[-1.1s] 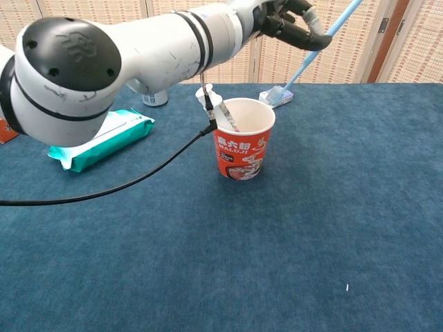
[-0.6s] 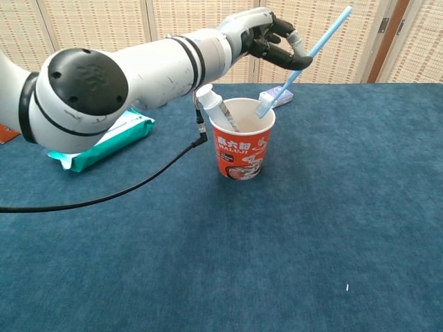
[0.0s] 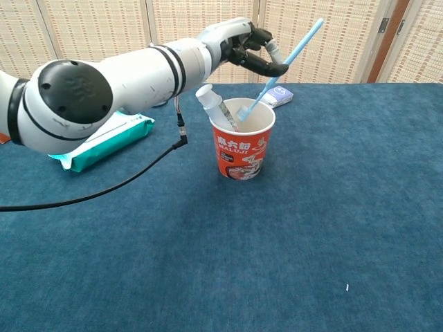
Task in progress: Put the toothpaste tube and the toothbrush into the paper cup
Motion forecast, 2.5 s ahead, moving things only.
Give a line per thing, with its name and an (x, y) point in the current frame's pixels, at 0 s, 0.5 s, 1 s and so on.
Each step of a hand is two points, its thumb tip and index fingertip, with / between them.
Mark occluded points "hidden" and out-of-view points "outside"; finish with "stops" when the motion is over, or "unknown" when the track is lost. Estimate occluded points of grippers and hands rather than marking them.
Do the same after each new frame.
light blue toothbrush: (282, 68) (283, 79) (246, 141) stops
five-fingered robot hand: (285, 68)/(280, 64) (279, 77)/(283, 74) (278, 73)/(285, 71) (268, 80)/(279, 71) (176, 44)/(195, 3) (61, 54)/(90, 0)

